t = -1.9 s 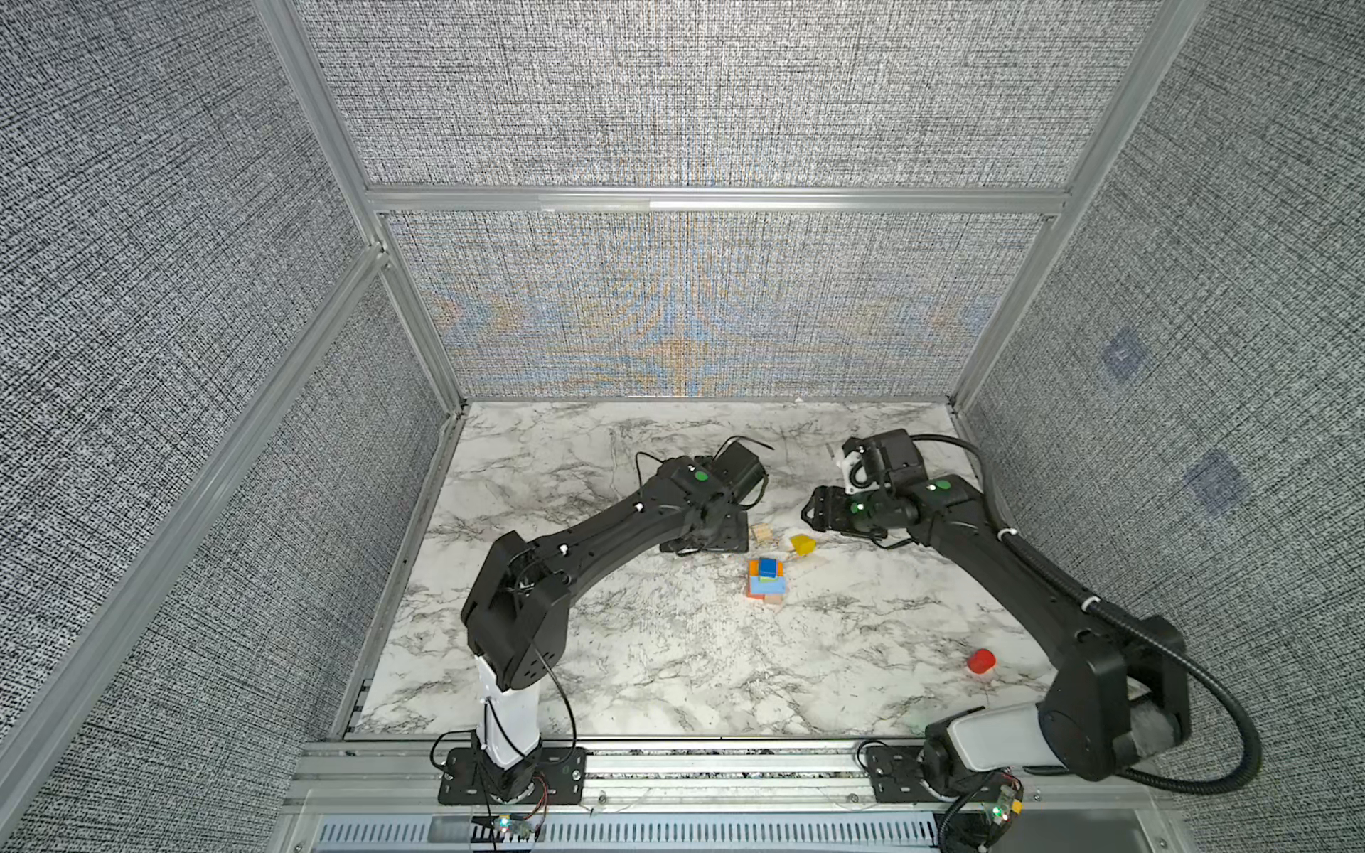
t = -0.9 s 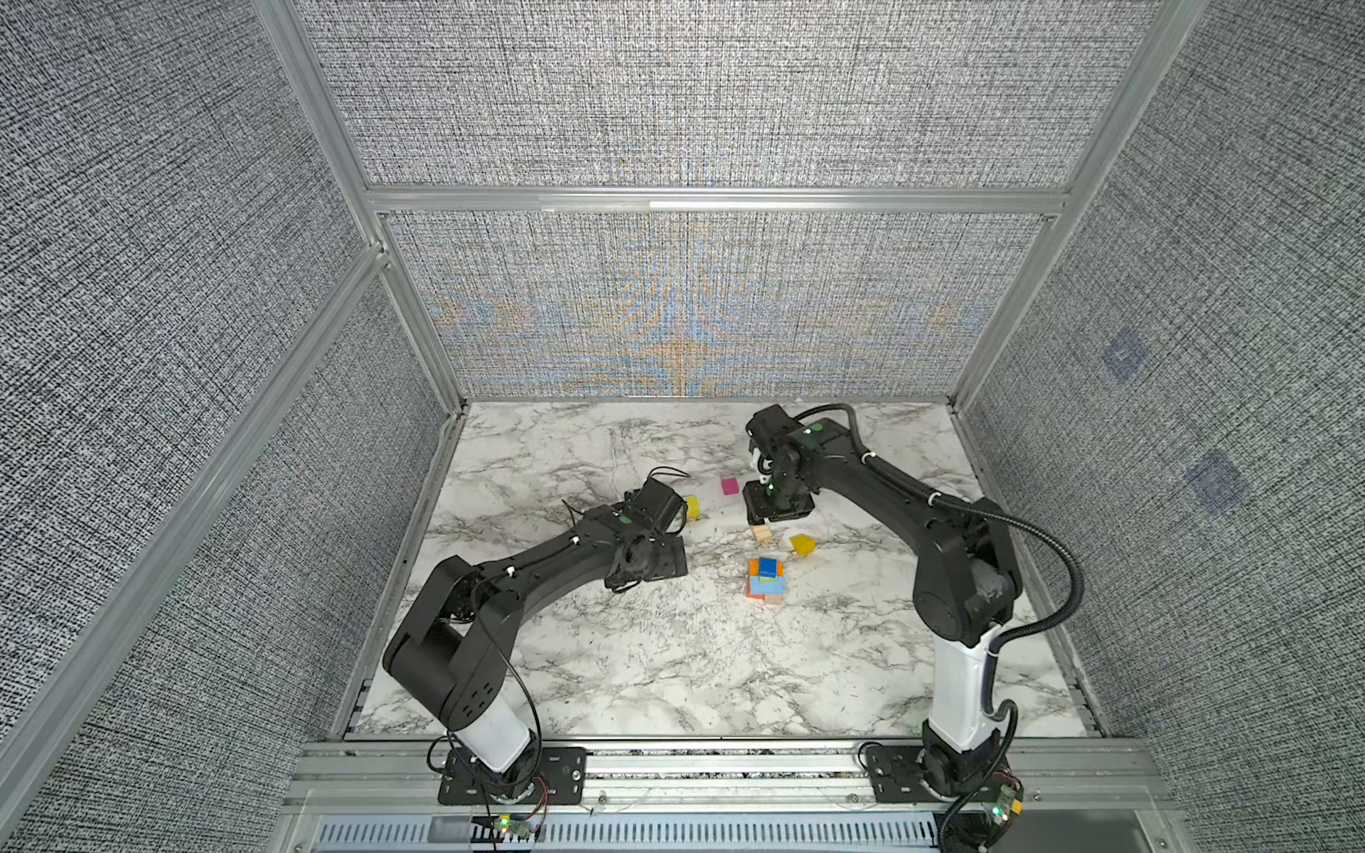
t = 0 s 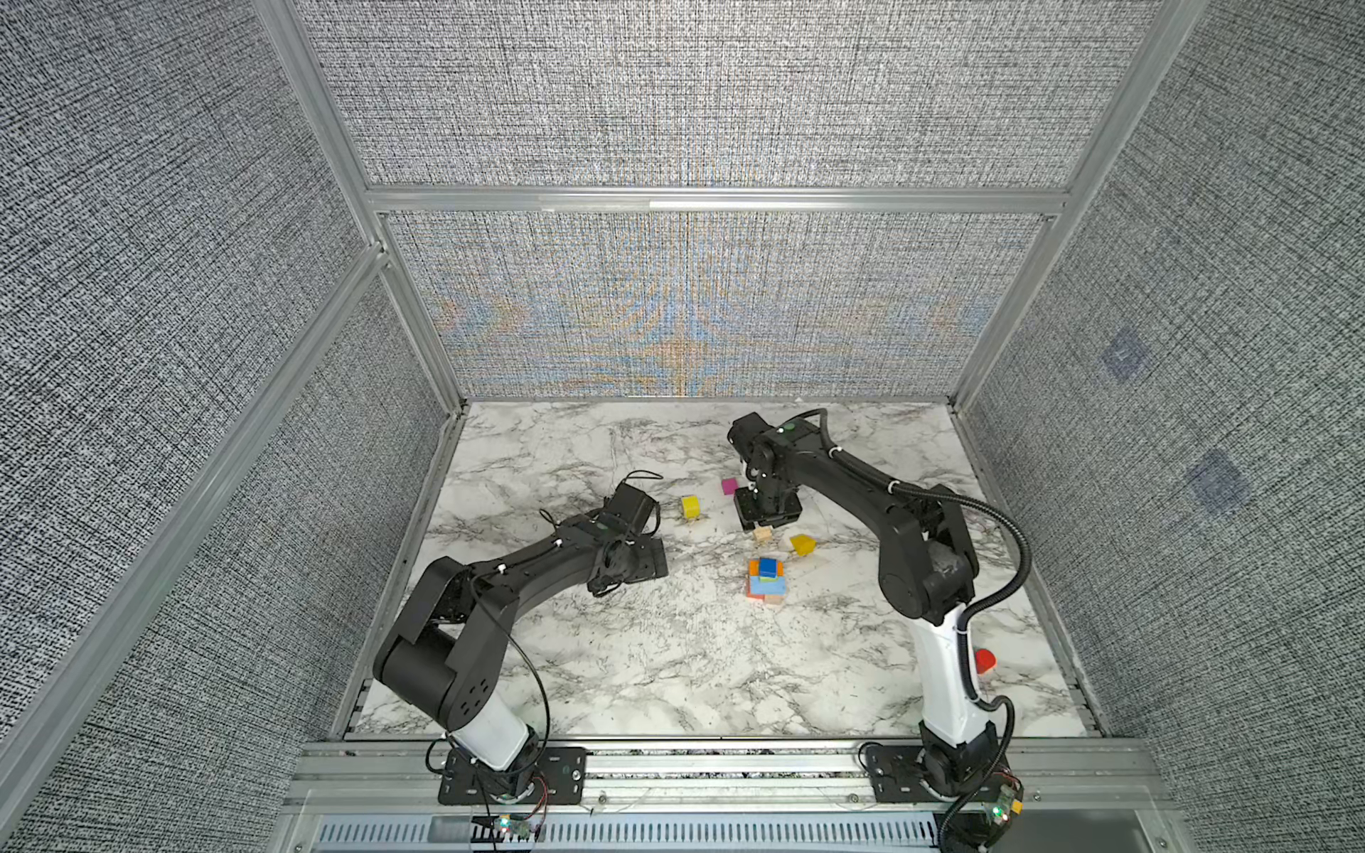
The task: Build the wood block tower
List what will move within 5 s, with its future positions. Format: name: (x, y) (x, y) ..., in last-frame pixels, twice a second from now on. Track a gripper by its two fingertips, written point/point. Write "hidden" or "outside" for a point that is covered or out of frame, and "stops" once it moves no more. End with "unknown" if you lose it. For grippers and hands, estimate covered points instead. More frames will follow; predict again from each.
robot's right gripper: (746, 530)/(773, 525) (747, 532)/(770, 527) (751, 531)/(771, 527) (750, 533)/(770, 529) (754, 532)/(770, 528) (754, 533)/(770, 529) (755, 523)/(768, 520) (759, 507)/(772, 504) (769, 525)/(784, 521) (767, 552)/(782, 548) (761, 559)/(776, 555)

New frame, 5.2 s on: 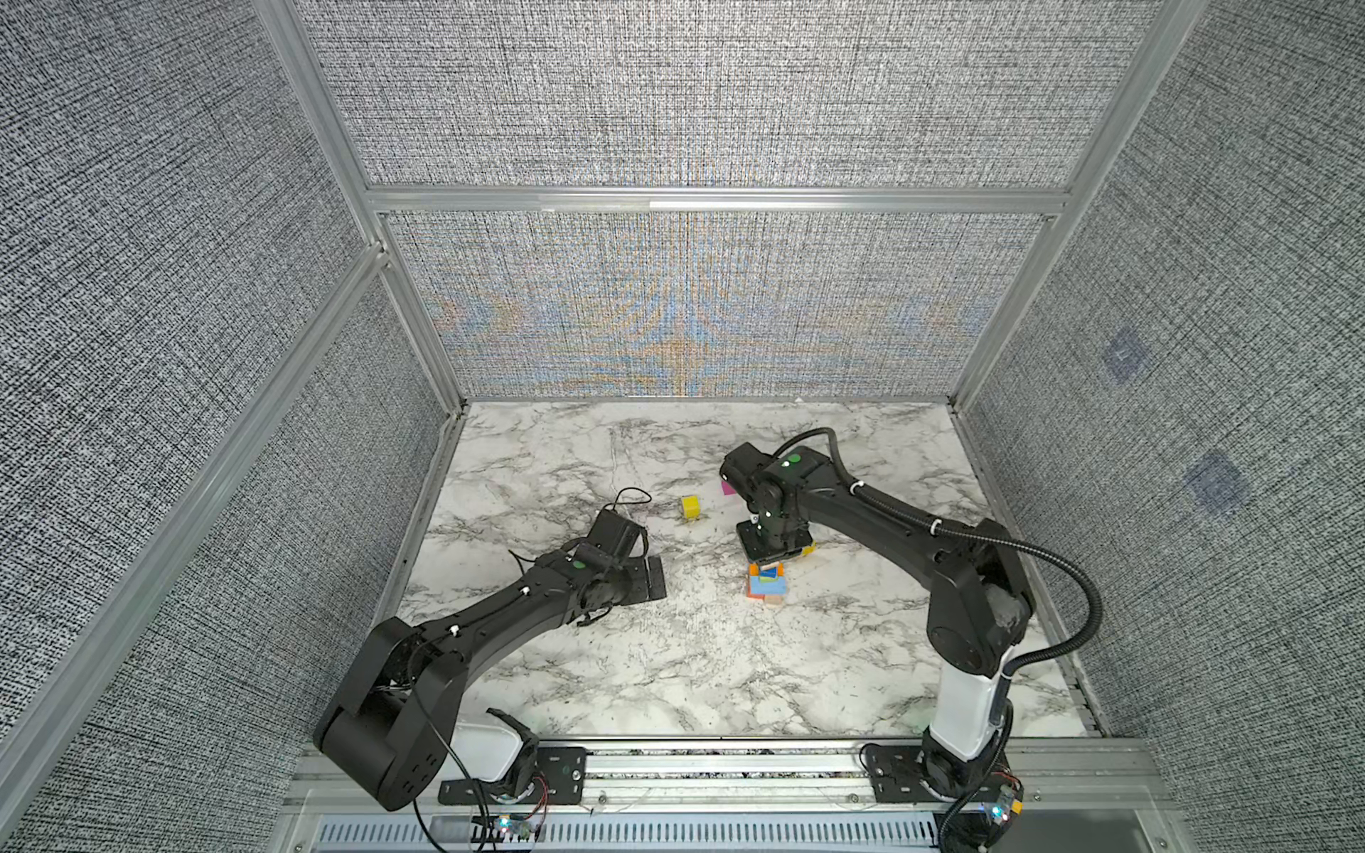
robot's left gripper: (611, 591)/(661, 581) (611, 590)/(662, 580) (612, 587)/(662, 577) (611, 586)/(662, 577) (612, 571)/(664, 562) (618, 540)/(672, 533) (642, 499)/(692, 496) (672, 475)/(717, 474) (697, 480)/(739, 482) (706, 486)/(747, 490) (712, 486)/(747, 489)
robot's right gripper: (761, 560)/(775, 556) (762, 560)/(776, 556) (763, 562)/(777, 558) (757, 565)/(781, 559) (754, 555)/(787, 548) (776, 538)/(817, 536) (794, 522)/(835, 526) stops

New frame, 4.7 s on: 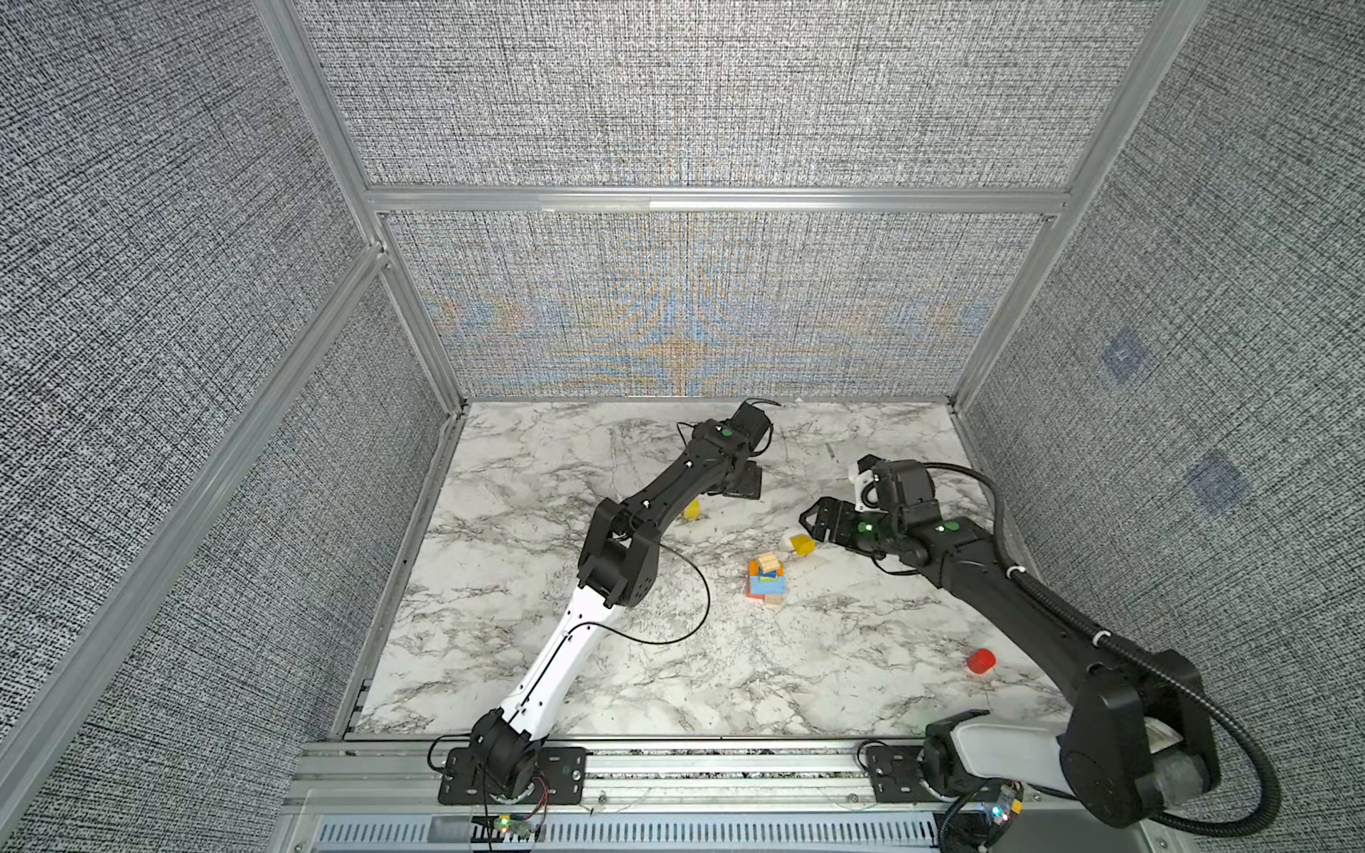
robot's left gripper: (709, 487)/(748, 491) (716, 486)/(742, 488) (720, 489)/(731, 490) (717, 480)/(730, 481) (722, 491)/(737, 493) (737, 530)/(752, 534) (752, 546)/(767, 550) (758, 556)/(773, 560) stops

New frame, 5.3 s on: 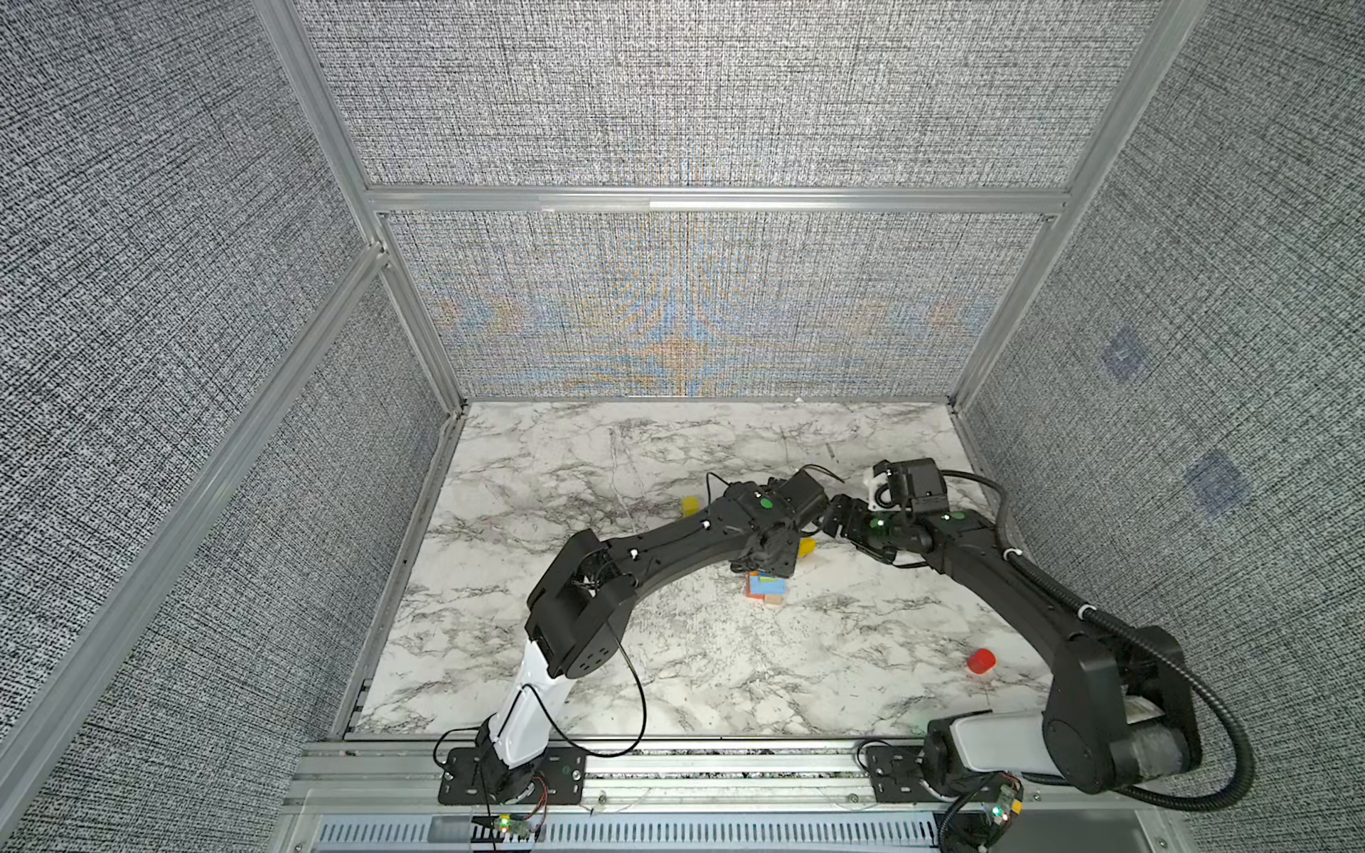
red block: (981, 661) (981, 661) (981, 661) (981, 661) (981, 661) (981, 661) (981, 661) (975, 657) (971, 649) (962, 640) (947, 614)
robot's left gripper: (752, 557)/(780, 563) (731, 542)/(787, 555) (680, 558)/(737, 572) (680, 574)/(736, 587) (681, 582)/(737, 595) (686, 584)/(741, 597) (684, 589)/(738, 602) (685, 590)/(739, 603) (684, 591)/(738, 605) (682, 592)/(736, 605) (666, 588)/(719, 597)
robot's right gripper: (814, 519)/(851, 538) (833, 519)/(874, 538) (890, 549)/(938, 575) (945, 597)/(996, 638) (961, 616)/(1002, 663) (959, 633)/(992, 679) (961, 633)/(991, 674) (959, 633)/(984, 666) (956, 637)/(974, 660) (955, 638)/(966, 652) (937, 610)/(951, 621)

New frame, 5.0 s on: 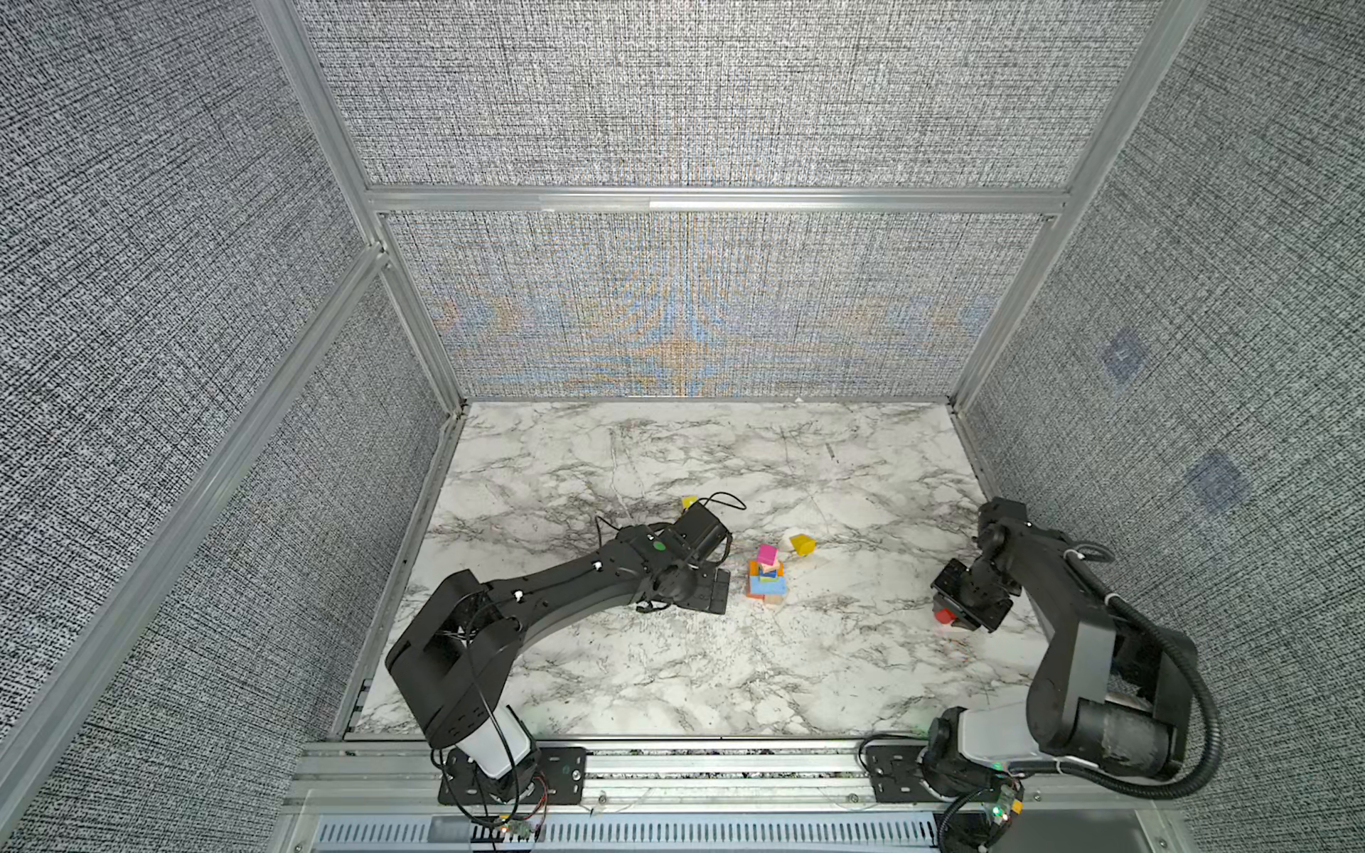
red block: (947, 614) (913, 572) (866, 527) (816, 518) (783, 524) (768, 539) stops
robot's left gripper: (666, 588)/(719, 597) (653, 584)/(707, 589) (647, 575)/(700, 578) (632, 567)/(685, 567) (615, 572)/(669, 569) stops
robot's right gripper: (937, 610)/(951, 621) (904, 572)/(919, 578) (858, 529)/(873, 530) (812, 517)/(826, 514) (775, 526)/(789, 520) (767, 545)/(780, 538) stops

